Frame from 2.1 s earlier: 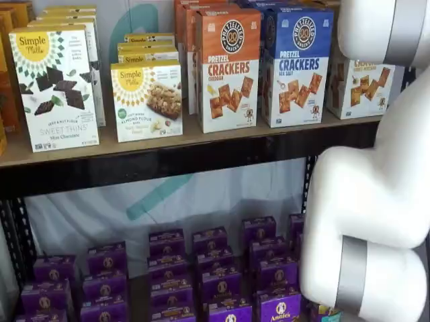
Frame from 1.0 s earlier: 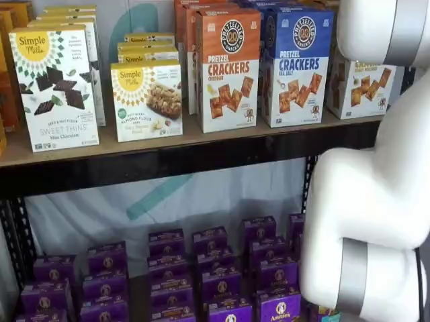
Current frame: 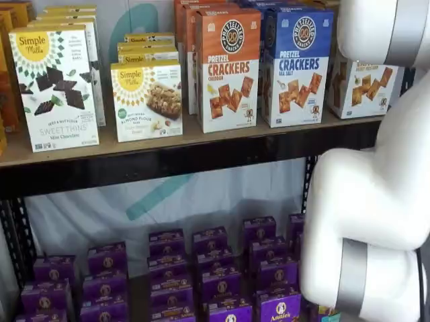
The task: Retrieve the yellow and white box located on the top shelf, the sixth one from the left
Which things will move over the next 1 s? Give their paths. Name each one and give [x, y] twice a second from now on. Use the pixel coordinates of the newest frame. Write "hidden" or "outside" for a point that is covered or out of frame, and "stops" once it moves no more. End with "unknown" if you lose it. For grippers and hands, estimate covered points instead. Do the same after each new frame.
yellow and white pretzel cracker box: [366, 62] [372, 64] [380, 72]

